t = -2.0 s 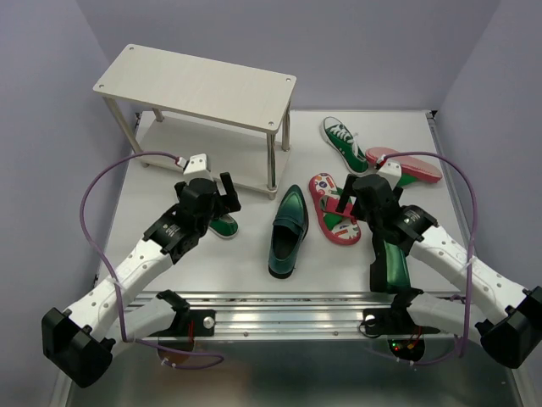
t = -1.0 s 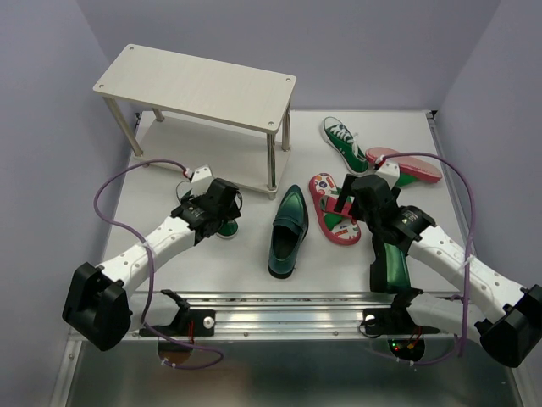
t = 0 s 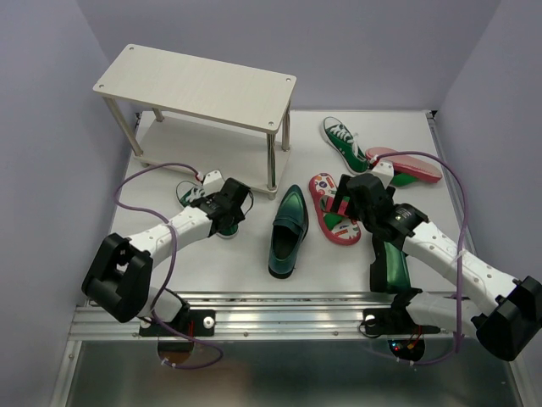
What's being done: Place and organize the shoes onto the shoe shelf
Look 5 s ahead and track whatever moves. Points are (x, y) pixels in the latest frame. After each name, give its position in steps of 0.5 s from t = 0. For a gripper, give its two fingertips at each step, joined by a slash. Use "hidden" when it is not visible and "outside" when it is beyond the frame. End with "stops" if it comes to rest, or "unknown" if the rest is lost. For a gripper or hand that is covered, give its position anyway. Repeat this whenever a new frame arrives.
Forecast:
green canvas sneaker: (207, 209) (205, 211) (201, 209) (197, 196) (207, 218) (207, 220) (207, 219) (205, 218) (193, 196) (216, 163) (229, 164)
robot's left gripper: (224, 220)/(235, 215) (222, 221)/(222, 221) (208, 214)/(208, 214) (206, 196)/(206, 196) (206, 224)/(225, 220) (206, 224)/(223, 216) (212, 232)/(221, 227) (214, 226)/(214, 226) (202, 204)/(202, 204) (219, 179)/(219, 179) (229, 179)/(229, 179)

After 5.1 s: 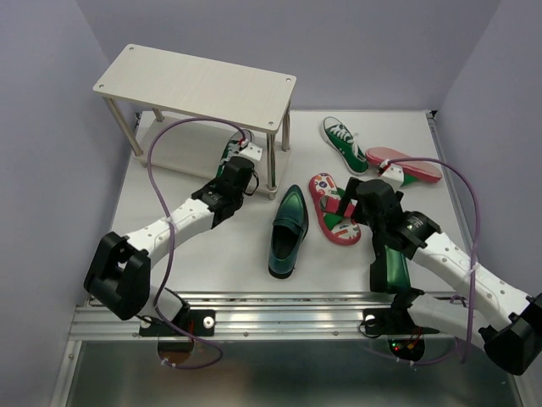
green canvas sneaker: (231, 165) hidden (235, 170) (235, 170) (235, 170) (235, 170) (214, 164) (179, 152) (168, 142) (164, 136) (169, 132)
robot's left gripper: (231, 179)/(231, 179) (220, 165)/(243, 171) (212, 179)/(236, 180) (207, 199)/(232, 198) (206, 194)/(231, 194) (213, 195)/(228, 195) (206, 186)/(206, 186) (169, 167)/(169, 167) (158, 161)/(158, 161) (152, 158)/(152, 158) (156, 149)/(156, 149)

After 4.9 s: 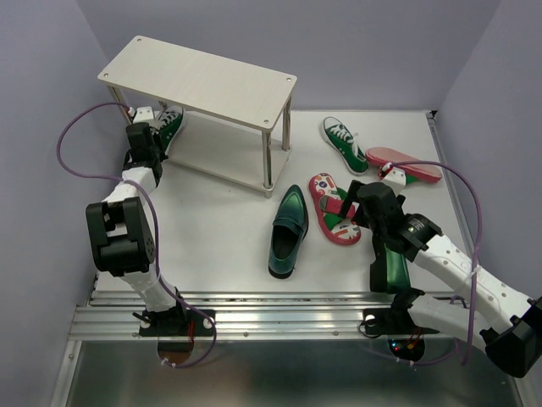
green canvas sneaker: (167, 132) (175, 132) (180, 131) (178, 131) (177, 131) (169, 131) stops
robot's left gripper: (155, 149)/(155, 149) (164, 147)/(164, 147) (165, 144)/(165, 144) (161, 145)/(161, 145) (159, 145)/(160, 145) (149, 144)/(156, 143) (131, 133)/(159, 128) (113, 143)/(142, 127) (162, 178)/(190, 164) (164, 187)/(192, 173) (161, 188)/(189, 174)
robot's right gripper: (343, 204)/(372, 213) (342, 204)/(372, 213) (342, 205)/(371, 214) (341, 206)/(370, 214) (341, 206)/(370, 214) (341, 206)/(370, 214) (342, 204)/(372, 212) (348, 202)/(378, 212) (360, 191)/(389, 204) (345, 157)/(371, 165) (334, 144)/(354, 146)

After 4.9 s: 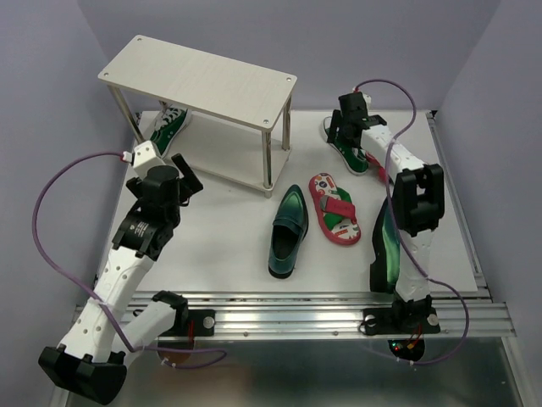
green canvas sneaker: (346, 146) (347, 149) (353, 139) (330, 177) (290, 213) (257, 218) (237, 220) (232, 227) (232, 228) (232, 228) (227, 228)
robot's left gripper: (162, 188)/(190, 174) (160, 189)/(189, 175) (161, 189)/(190, 175) (162, 184)/(191, 171) (154, 180)/(184, 167) (142, 180)/(173, 165) (130, 183)/(161, 165) (158, 196)/(186, 180) (199, 223)/(226, 210) (224, 250)/(242, 241) (220, 236)/(220, 236)
robot's right gripper: (336, 141)/(359, 145) (344, 151)/(345, 151) (351, 135)/(351, 135) (324, 186)/(325, 187) (291, 214)/(291, 214) (256, 227)/(256, 227) (232, 223)/(232, 222) (218, 228)/(245, 222) (285, 201)/(316, 203) (309, 196)/(340, 202) (309, 197)/(339, 203)

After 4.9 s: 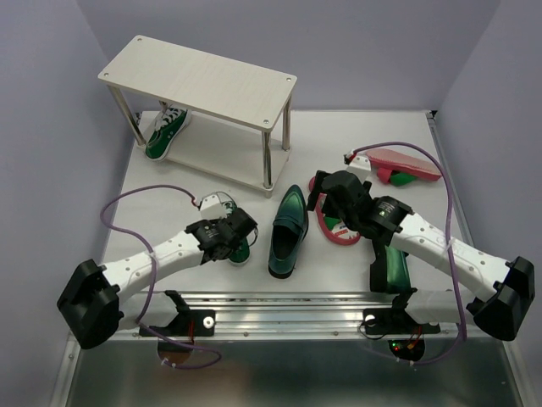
green canvas sneaker: (231, 229) (213, 225) (213, 225) (213, 225) (213, 226) (212, 224) (211, 210) (208, 194) (208, 175) (201, 162) (193, 153)
robot's left gripper: (226, 241)/(226, 241) (199, 231)/(220, 224) (200, 236)/(223, 226) (201, 252)/(220, 241) (204, 252)/(219, 242) (211, 245)/(211, 245) (199, 213)/(199, 213) (193, 198)/(193, 198) (193, 178)/(193, 178) (184, 173)/(184, 173) (179, 161)/(179, 161)

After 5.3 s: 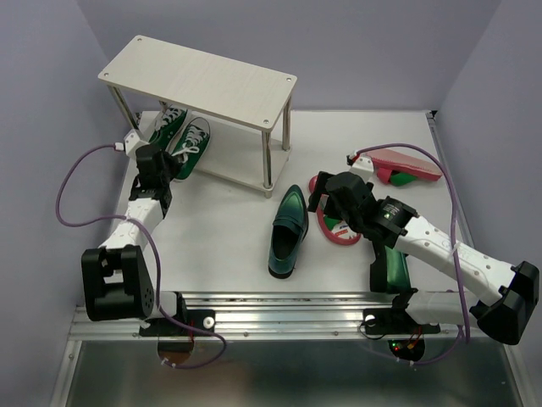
green canvas sneaker: (190, 149) (191, 144) (193, 141) (194, 142) (194, 142) (194, 142) (193, 141) (191, 137) stops
robot's left gripper: (174, 158)/(174, 158) (173, 156)/(173, 156) (166, 147)/(177, 134) (161, 156)/(174, 142) (165, 171)/(179, 158) (172, 167)/(181, 158) (176, 159)/(176, 159) (173, 151)/(173, 151) (171, 154)/(175, 151) (158, 160)/(177, 145) (145, 168)/(168, 151)
robot's right gripper: (310, 198)/(340, 204) (312, 200)/(342, 206) (313, 202)/(344, 208) (313, 202)/(343, 208) (313, 202)/(343, 209) (312, 203)/(342, 209) (312, 203)/(342, 209) (314, 201)/(344, 208) (314, 201)/(344, 208) (314, 201)/(344, 208) (322, 204)/(352, 212)

